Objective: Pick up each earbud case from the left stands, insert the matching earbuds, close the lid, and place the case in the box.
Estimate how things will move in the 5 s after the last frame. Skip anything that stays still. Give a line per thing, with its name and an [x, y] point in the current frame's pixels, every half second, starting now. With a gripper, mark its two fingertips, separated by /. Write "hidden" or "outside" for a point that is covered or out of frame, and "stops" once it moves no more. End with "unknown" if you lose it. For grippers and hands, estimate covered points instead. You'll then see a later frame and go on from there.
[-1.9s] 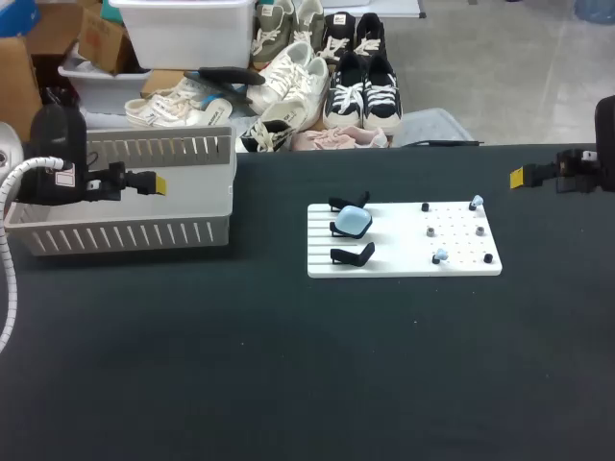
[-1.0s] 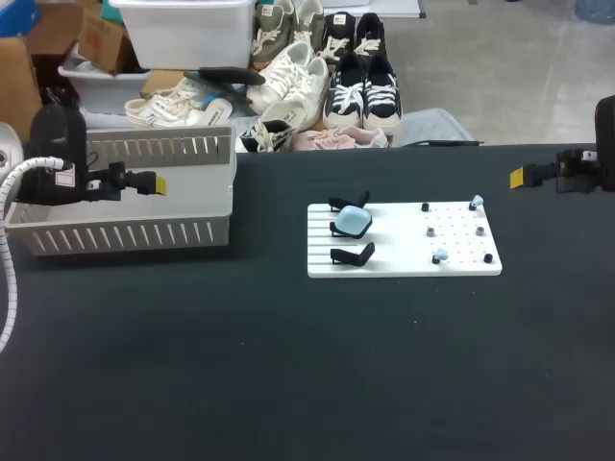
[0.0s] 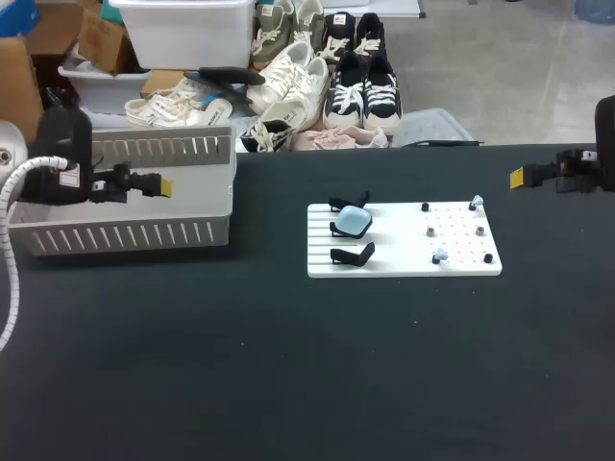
robot's left gripper: [125, 197]/[167, 191] [165, 158]/[198, 170] [213, 151]/[225, 183] [250, 157]/[253, 195] [286, 164]/[288, 204] [306, 175]/[309, 214] [325, 186]/[330, 222] [332, 192]/[339, 228] [338, 201]/[346, 237] [343, 203]/[351, 239] [344, 209]/[351, 237]

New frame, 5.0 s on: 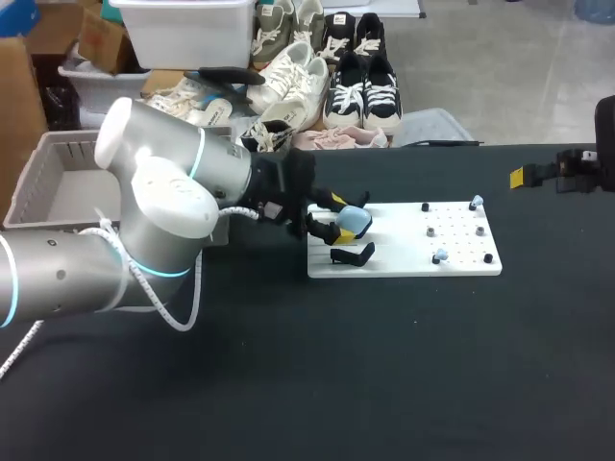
light blue earbud case: [353, 221] [353, 221] [354, 220] [354, 220] [353, 220] [352, 214] [353, 186] [370, 163] [386, 160] [406, 160] [423, 162]
robot's left gripper: [344, 209]/[351, 237] [346, 211]/[352, 237] [347, 214]/[353, 232] [349, 217]/[353, 233] [347, 218]/[351, 232] [347, 216]/[351, 226] [348, 191]/[353, 199] [366, 166]/[371, 175] [381, 159]/[385, 170] [401, 158]/[404, 169] [417, 164]/[420, 175]
robot's right gripper: [514, 182]/[556, 185] [514, 182]/[556, 185] [514, 182]/[556, 185] [514, 182]/[556, 185] [514, 182]/[556, 185] [514, 182]/[556, 185] [514, 182]/[556, 185] [514, 182]/[556, 185] [487, 183]/[529, 182] [456, 180]/[496, 177] [443, 176]/[481, 171]

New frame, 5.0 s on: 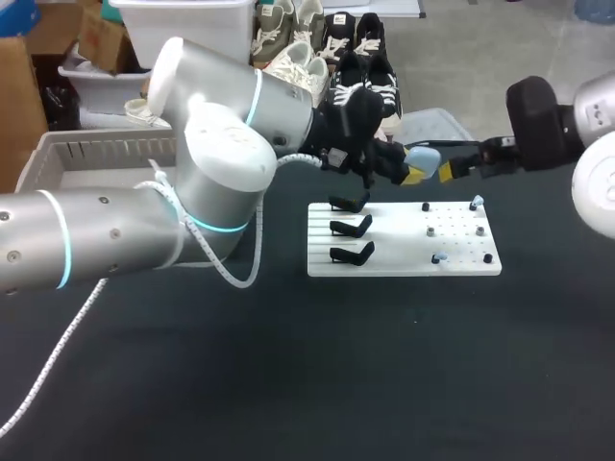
light blue earbud case: [423, 162] [428, 166] [426, 171] [413, 167] [400, 178] [393, 180] [388, 180] stops
robot's left gripper: [417, 164]/[420, 175] [421, 168]/[424, 180] [422, 176]/[424, 187] [411, 167]/[414, 179] [399, 181]/[402, 194] [388, 184]/[391, 196] stops
robot's right gripper: [443, 176]/[481, 171] [440, 172]/[476, 168] [443, 160]/[477, 155] [468, 159]/[506, 156] [481, 167]/[523, 166] [482, 170]/[526, 169] [487, 181]/[532, 171] [490, 195]/[531, 172] [487, 208]/[520, 182] [468, 211]/[506, 188] [467, 213]/[502, 191]

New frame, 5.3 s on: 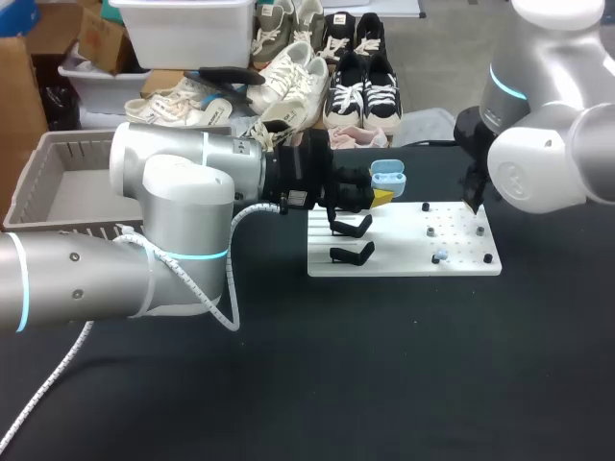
robot's right gripper: [474, 208]/[494, 196] [474, 210]/[492, 199] [474, 209]/[487, 201] [475, 209]/[487, 202] [472, 208]/[488, 201] [474, 207]/[491, 200] [475, 207]/[489, 201] [477, 206]/[484, 203] [477, 199]/[484, 196] [482, 194]/[490, 191] [483, 195]/[490, 192]

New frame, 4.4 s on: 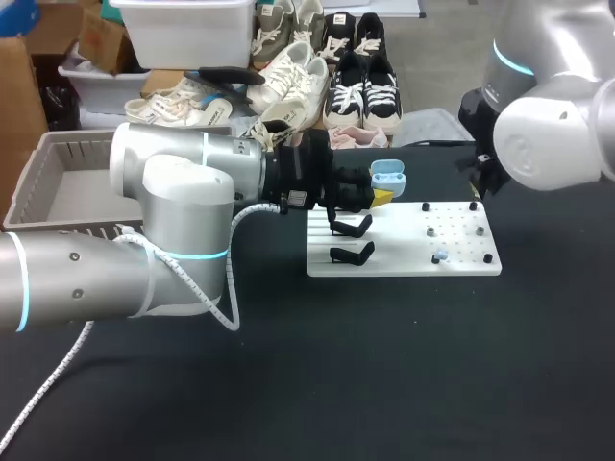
light blue earbud: hidden hidden [490, 196] [475, 187] [451, 168] [416, 162] [397, 165] [388, 167] [389, 168] stops
robot's right gripper: [481, 193]/[489, 190] [483, 195]/[490, 192] [489, 198]/[498, 197] [476, 200]/[486, 201] [445, 166]/[454, 169] [414, 163]/[423, 167] [393, 167]/[402, 170] [387, 167]/[396, 170] [388, 168]/[397, 171] [388, 170]/[397, 173] [391, 172]/[400, 175]

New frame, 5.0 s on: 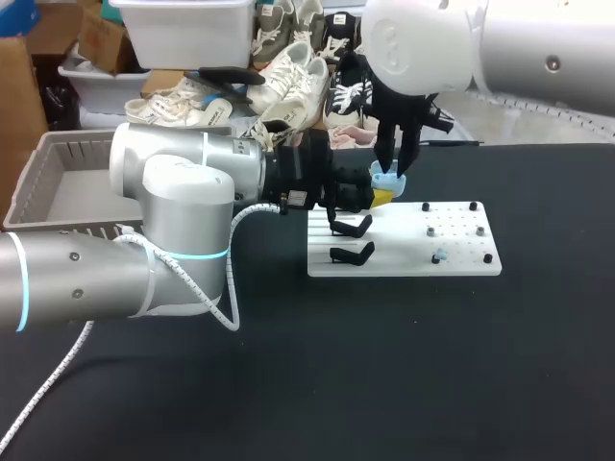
robot's right gripper: [391, 172]/[400, 175] [397, 170]/[406, 173] [396, 170]/[405, 173] [393, 171]/[402, 174] [392, 175]/[400, 178] [392, 179]/[400, 182] [386, 175]/[407, 183] [405, 191]/[427, 198] [420, 210]/[446, 219] [426, 231]/[459, 242] [433, 247]/[466, 259]

